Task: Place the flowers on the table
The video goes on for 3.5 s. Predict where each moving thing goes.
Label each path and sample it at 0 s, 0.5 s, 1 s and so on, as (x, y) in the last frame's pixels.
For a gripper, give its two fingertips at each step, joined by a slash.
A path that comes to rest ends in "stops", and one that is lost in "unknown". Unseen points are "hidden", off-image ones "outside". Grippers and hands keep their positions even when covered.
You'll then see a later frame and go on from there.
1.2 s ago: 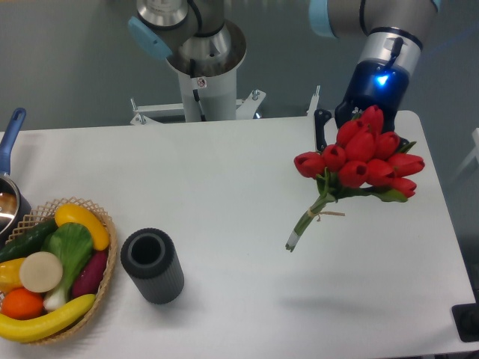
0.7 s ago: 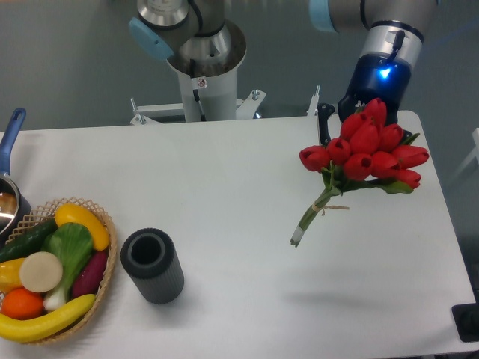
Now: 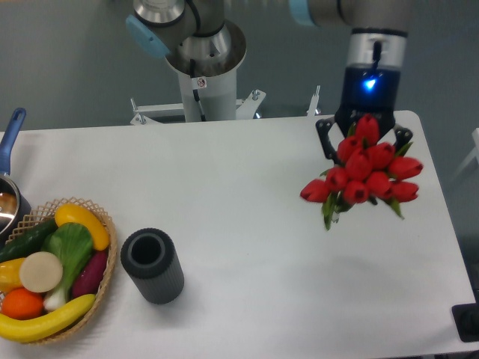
red tulip bouquet: (361, 174) (314, 211) (286, 233) (275, 247) (271, 254) (272, 260) stops
gripper: (366, 189)/(341, 185) (337, 207)/(316, 203) (306, 221)/(290, 213) (293, 239)/(279, 230) (286, 247)/(273, 237) (294, 259)/(265, 236) (307, 253)/(267, 234) (344, 193)/(298, 176)

